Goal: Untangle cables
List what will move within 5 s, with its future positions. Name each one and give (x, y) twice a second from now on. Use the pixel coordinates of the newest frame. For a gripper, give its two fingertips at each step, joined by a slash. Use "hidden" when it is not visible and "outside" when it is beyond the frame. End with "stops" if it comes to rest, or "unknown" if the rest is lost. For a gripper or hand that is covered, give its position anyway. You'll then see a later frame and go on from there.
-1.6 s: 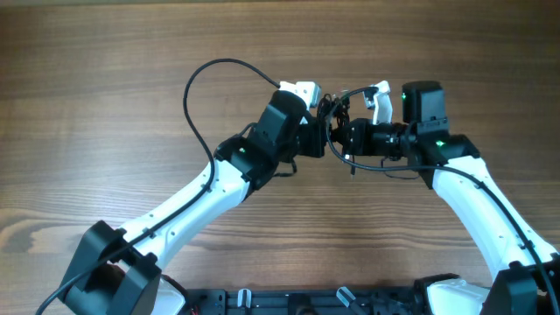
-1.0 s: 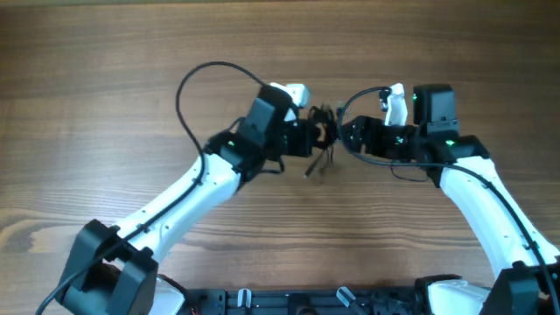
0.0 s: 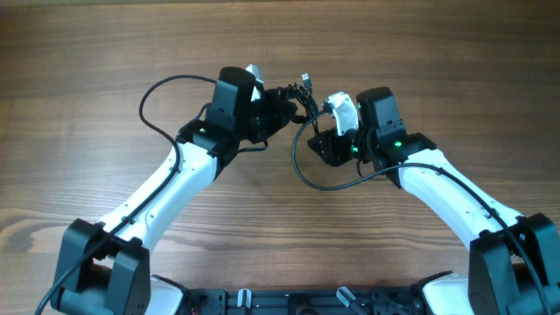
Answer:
tangled black cable bundle: (300, 104) (300, 106) (309, 110) (324, 115) (331, 117) (337, 117) (334, 118) (303, 108) (295, 105) (315, 115) (324, 126)
robot's left gripper: (292, 108)/(292, 107) (287, 107)/(287, 107) (305, 114)/(306, 113) (321, 104)/(322, 104) (319, 124)/(320, 125) (333, 127)/(333, 127) (337, 118)/(337, 118) (294, 97)/(294, 97) (284, 93)/(284, 92) (307, 106)/(307, 106) (323, 126)/(323, 126)
robot's right gripper: (311, 143)/(320, 139) (313, 143)/(315, 142) (319, 138)/(320, 137) (325, 145)/(327, 144) (340, 138)/(340, 138) (336, 122)/(336, 122) (329, 118)/(339, 121) (335, 127)/(352, 126) (318, 137)/(328, 130) (319, 137)/(319, 137) (338, 123)/(339, 123)

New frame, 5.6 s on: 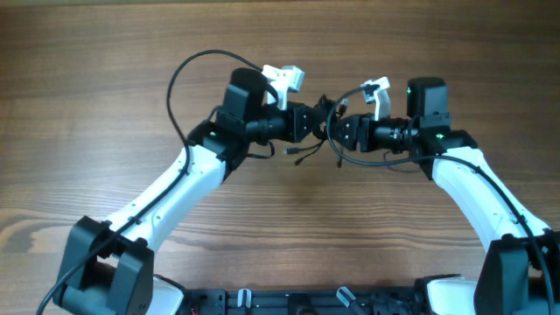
tangled black cable bundle: (326, 124) (324, 144) (323, 152) (324, 141) (297, 111) (276, 119) (260, 136) (259, 132) (258, 127) (263, 126) (273, 123)
robot's left gripper: (322, 116)/(322, 116) (309, 144)/(309, 144) (316, 140)/(317, 141) (305, 129)/(317, 133) (287, 114)/(287, 113) (267, 124)/(267, 123) (241, 165)/(249, 133) (230, 153)/(244, 140) (231, 139)/(232, 139) (252, 145)/(252, 145) (239, 136)/(239, 136)
robot's right gripper: (326, 129)/(340, 128) (342, 138)/(349, 112) (323, 139)/(323, 138) (325, 128)/(325, 127) (320, 126)/(340, 123) (284, 134)/(311, 116) (297, 141)/(324, 128) (298, 145)/(325, 132) (289, 154)/(313, 136) (268, 153)/(293, 135) (283, 152)/(283, 152)

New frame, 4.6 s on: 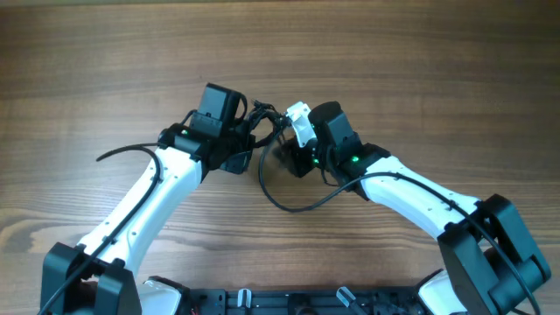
tangled black cable bundle: (265, 127) (275, 123) (302, 125) (315, 122) (314, 118) (308, 116) (323, 133) (322, 130) (326, 121) (308, 121) (285, 117)
robot's left gripper: (251, 145)/(251, 144) (248, 128)/(248, 128) (283, 125)/(283, 125) (304, 132)/(305, 132) (320, 136)/(320, 136) (288, 118)/(288, 118) (309, 143)/(309, 143) (289, 135)/(313, 137) (298, 127)/(312, 120) (308, 121)/(309, 120) (273, 114)/(273, 113)
robot's right gripper: (276, 152)/(288, 144) (279, 151)/(279, 151) (293, 144)/(293, 144) (313, 131)/(313, 131) (306, 118)/(313, 121) (330, 115)/(348, 120) (328, 131)/(336, 120) (333, 124)/(333, 124) (337, 123)/(338, 123) (335, 128)/(337, 130) (321, 120)/(334, 144)

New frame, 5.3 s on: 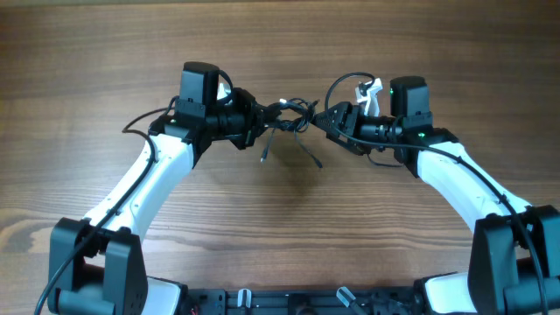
tangled black cable bundle: (291, 120) (314, 125) (299, 118) (319, 118) (321, 117) (308, 124) (296, 131) (299, 126) (297, 113) (297, 112) (308, 118)
robot's left gripper: (278, 116)/(278, 115) (293, 116)/(294, 116) (272, 105)/(272, 104) (313, 112)/(314, 112) (324, 107)/(325, 107) (317, 109)/(317, 108) (276, 130)/(276, 129) (287, 93)/(287, 92) (291, 98)/(292, 98) (302, 97)/(303, 97) (304, 101)/(304, 100)
robot's right gripper: (312, 120)/(327, 134) (305, 125)/(318, 137) (294, 142)/(295, 142) (321, 121)/(322, 122) (324, 125)/(325, 126) (315, 118)/(322, 125) (332, 125)/(353, 146) (310, 139)/(334, 147) (310, 146)/(329, 142) (298, 138)/(317, 132) (306, 129)/(314, 136)

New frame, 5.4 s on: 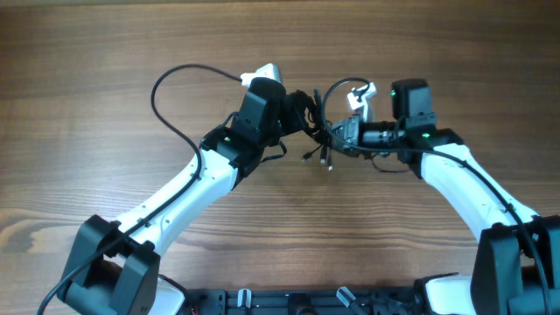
tangled black cable bundle: (316, 123) (325, 117) (322, 107) (318, 102) (311, 120) (298, 125) (290, 117) (294, 122) (301, 137) (304, 140) (275, 125)
robot's left gripper: (301, 104)/(301, 104) (326, 110)/(326, 110) (330, 98)/(331, 98) (322, 95)/(322, 95) (311, 87)/(312, 87) (291, 116)/(291, 116) (274, 108)/(274, 107) (262, 115)/(284, 100) (260, 106)/(283, 115) (285, 118)/(304, 131) (281, 114)/(282, 114)
robot's right gripper: (317, 138)/(317, 138) (326, 123)/(326, 124) (316, 106)/(316, 106) (316, 95)/(316, 96) (307, 90)/(312, 109) (328, 106)/(338, 103) (274, 133)/(290, 112) (297, 122)/(298, 122) (297, 135)/(298, 135) (296, 141)/(297, 142) (294, 149)/(305, 150)

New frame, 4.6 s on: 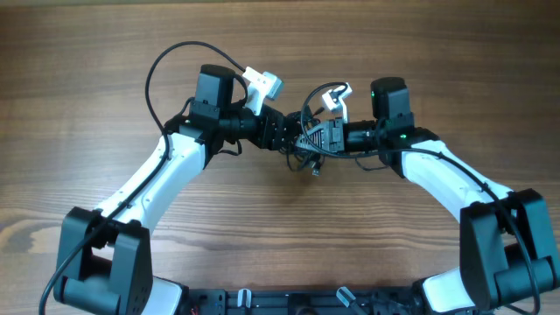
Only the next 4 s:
tangled black cable bundle: (304, 141) (267, 121) (279, 129) (297, 148) (278, 137) (317, 131) (307, 144) (299, 132) (291, 120)
robot's left gripper: (283, 117)/(300, 129) (259, 106)/(260, 106) (266, 119)/(267, 119) (284, 136)/(284, 136) (263, 126)/(264, 125) (306, 118)/(307, 119) (298, 131)/(298, 131) (284, 119)/(284, 119) (285, 118)/(285, 119)
robot's right gripper: (295, 143)/(296, 144) (294, 145)/(313, 145) (303, 132)/(329, 114) (311, 146)/(312, 145) (382, 126)/(388, 128) (321, 142)/(346, 130) (319, 133)/(350, 140) (324, 127)/(342, 120) (314, 136)/(329, 127)

